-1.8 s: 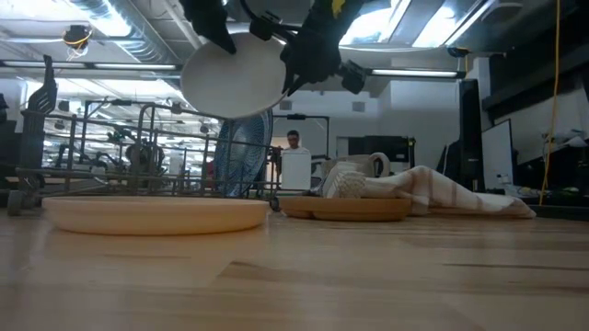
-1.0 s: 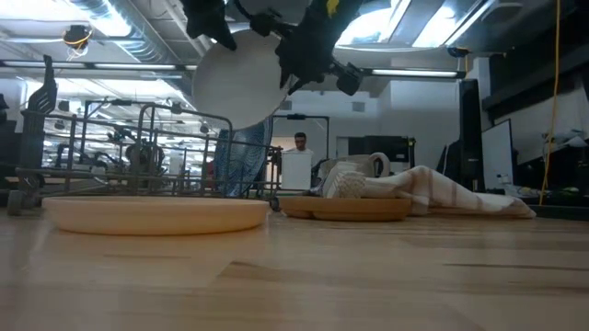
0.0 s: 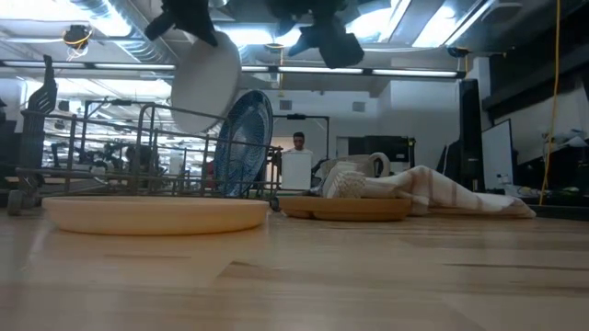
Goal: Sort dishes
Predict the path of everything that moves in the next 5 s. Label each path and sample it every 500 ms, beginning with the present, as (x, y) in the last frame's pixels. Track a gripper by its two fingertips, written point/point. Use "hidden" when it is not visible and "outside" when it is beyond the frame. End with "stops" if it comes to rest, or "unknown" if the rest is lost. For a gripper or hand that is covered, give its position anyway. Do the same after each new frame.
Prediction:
white plate: (206, 83) (221, 99) (227, 116) (228, 126) (228, 131) (228, 137) (228, 143) stops
robot's left gripper: (216, 44)/(216, 44) (227, 72)/(227, 72) (240, 68)/(240, 68) (245, 91)/(245, 91) (242, 96)/(242, 96) (240, 103)/(239, 103) (242, 102)/(237, 108) (246, 96)/(239, 106) (242, 96)/(236, 106) (239, 100)/(231, 110) (239, 100)/(232, 110)
robot's right gripper: (291, 55)/(282, 36) (319, 58)/(310, 39) (328, 71)/(320, 54) (330, 74)/(322, 58) (332, 82)/(323, 67) (332, 85)/(324, 70) (331, 87)/(322, 73) (330, 88)/(322, 74) (317, 104)/(308, 90) (250, 100)/(246, 89) (231, 109)/(230, 97)

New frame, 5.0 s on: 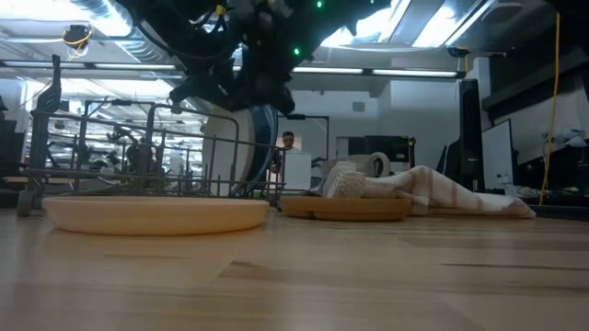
peach plate: (156, 214) (156, 214) (156, 214) (156, 214) (156, 214) (156, 214) (156, 214) (156, 214) (162, 214) (163, 217) (167, 174)
robot's left gripper: (239, 100)/(232, 110) (242, 98)/(234, 108) (231, 100)/(223, 110) (211, 79)/(204, 89) (193, 89)/(187, 87) (202, 92)/(193, 88) (238, 121)/(227, 121) (256, 201)/(243, 211) (245, 214)/(230, 218) (242, 210)/(241, 210) (279, 116)/(279, 116)
robot's right gripper: (231, 109)/(230, 97) (242, 127)/(241, 115) (243, 127)/(242, 115) (243, 127)/(242, 115) (243, 125)/(241, 112) (244, 109)/(239, 94) (331, 70)/(321, 55) (408, 50)/(393, 38) (435, 40)/(414, 29) (426, 37)/(408, 24) (416, 15)/outside

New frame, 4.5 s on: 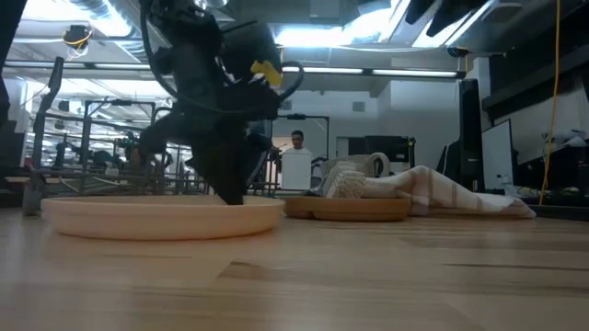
peach plate: (163, 217) (167, 174) (171, 131) (175, 87) (171, 105) (186, 71) (183, 38) (175, 6) (197, 46) (209, 98) (216, 110)
robot's left gripper: (242, 210)/(241, 210) (279, 116)/(279, 116) outside (207, 49)/(207, 49) (198, 74)/(198, 74) (188, 24)/(188, 24) (157, 33)/(157, 33) outside (184, 13)/(184, 13) (207, 72)/(207, 72) (213, 66)/(213, 66)
robot's right gripper: (426, 37)/(408, 24) (416, 15)/outside (411, 14)/outside (405, 25)/(397, 10) (391, 32)/(386, 18) (351, 46)/(354, 36) (330, 46)/(331, 36) (327, 45)/(328, 36) (320, 42)/(322, 34) stops

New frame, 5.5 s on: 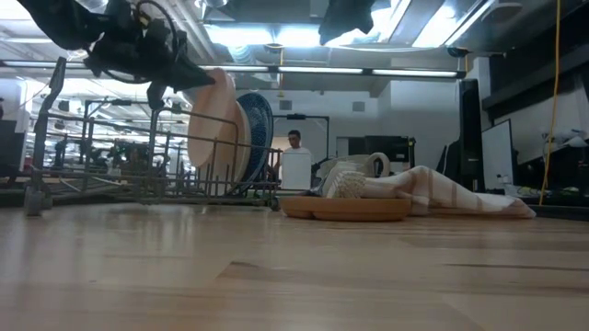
peach plate: (212, 119) (211, 121) (211, 122) (214, 119) (214, 119) (214, 119) (213, 124) (212, 138) (214, 146) stops
robot's left gripper: (214, 81)/(214, 81) (215, 78)/(215, 78) (218, 84)/(218, 84) (216, 77)/(216, 77) (215, 81)/(215, 81) (215, 81)/(215, 81) (214, 86)/(214, 86) (211, 99)/(211, 99) (211, 109)/(210, 111) (212, 106)/(210, 108) (204, 65)/(201, 64)
robot's right gripper: (319, 45)/(319, 36) (315, 56)/(313, 46) (311, 59)/(309, 49) (266, 60)/(268, 53) (226, 66)/(231, 60) (216, 100)/(220, 92) (225, 110)/(228, 102) (223, 110)/(226, 102) (221, 108)/(224, 100) (220, 105)/(222, 96) (239, 66)/(241, 58)

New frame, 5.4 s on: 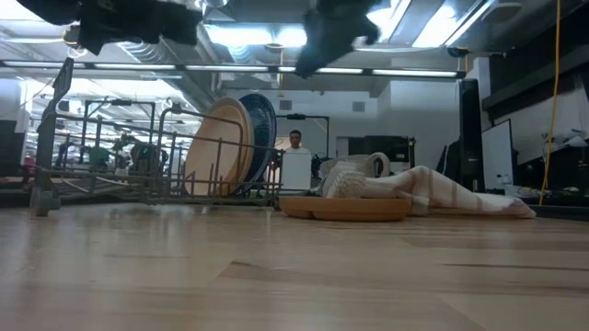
orange divided plate: (345, 208) (345, 208) (345, 208) (339, 192) (329, 166) (320, 139) (326, 122) (343, 110) (392, 116) (463, 125) (494, 117)
dish brush: (333, 187) (333, 187) (333, 187) (329, 185) (322, 183) (316, 180) (316, 180) (320, 182) (337, 186) (363, 193) (384, 201)
robot's left gripper: (201, 19)/(187, 14) outside outside outside outside outside outside outside outside (229, 62)/(211, 55) (242, 84)/(225, 77)
robot's right gripper: (298, 76)/(292, 72) (368, 141)/(354, 138) (380, 203)/(365, 196) (390, 224)/(379, 218) (375, 206)/(372, 205) (355, 130)/(352, 132) (359, 42)/(356, 48) (365, 20)/(362, 27) (419, 36)/(418, 43) (476, 56)/(475, 62) (518, 30)/(517, 37)

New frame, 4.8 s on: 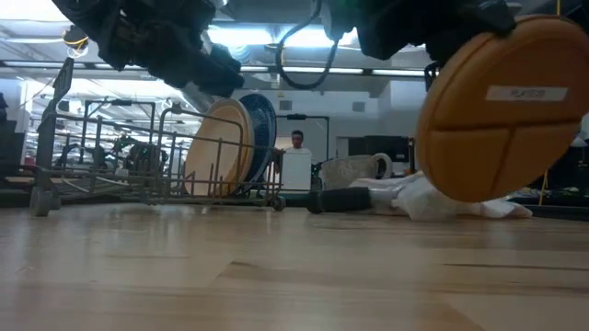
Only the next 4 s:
orange divided plate: (503, 109) (480, 131) (442, 120) (363, 79) (327, 70) (312, 75) (301, 80) (291, 86) (275, 77)
robot's left gripper: (241, 84)/(224, 78) (242, 83)/(225, 77) (242, 59)/(222, 51) (279, 20)/(274, 7) (279, 43)/(279, 32) (270, 75)/(272, 66) (258, 102)/(261, 91) (256, 104)/(258, 97) (256, 104)/(256, 104)
robot's right gripper: (515, 29)/(515, 36) (509, 89)/(508, 91) (498, 117)/(494, 117) (430, 92)/(426, 91) (377, 93)/(374, 91) (357, 89)/(354, 88) (356, 89)/(352, 87) (347, 84)/(342, 82) (321, 63)/(308, 55)

